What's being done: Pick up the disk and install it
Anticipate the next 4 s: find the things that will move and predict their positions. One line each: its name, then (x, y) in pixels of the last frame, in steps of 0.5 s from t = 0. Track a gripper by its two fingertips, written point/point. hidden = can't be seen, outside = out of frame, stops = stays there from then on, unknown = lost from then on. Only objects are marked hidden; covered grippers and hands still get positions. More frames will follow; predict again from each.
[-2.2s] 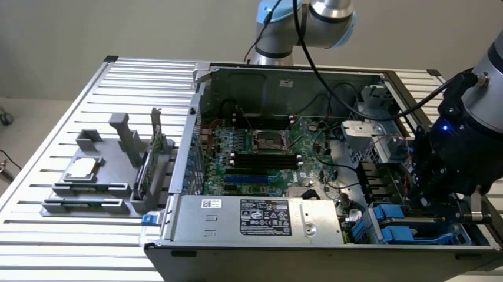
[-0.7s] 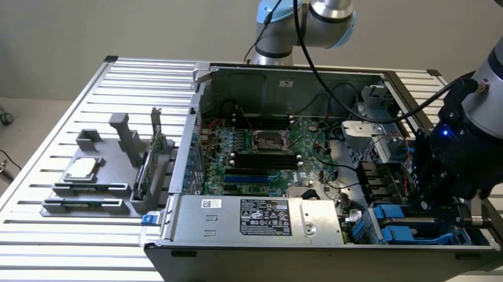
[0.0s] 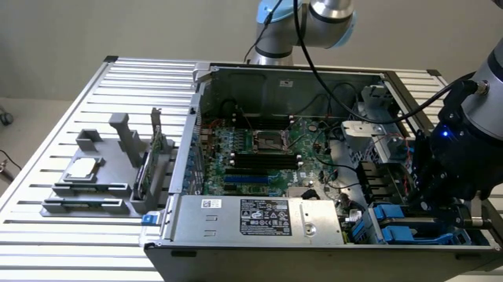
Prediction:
gripper: (419, 211)/(417, 206) (419, 211)/(417, 207) (419, 212)/(417, 207) (418, 212)/(416, 208) (418, 213)/(416, 208) (420, 215)/(417, 204) (421, 212)/(417, 202) (415, 212)/(411, 201) (410, 210)/(406, 199)

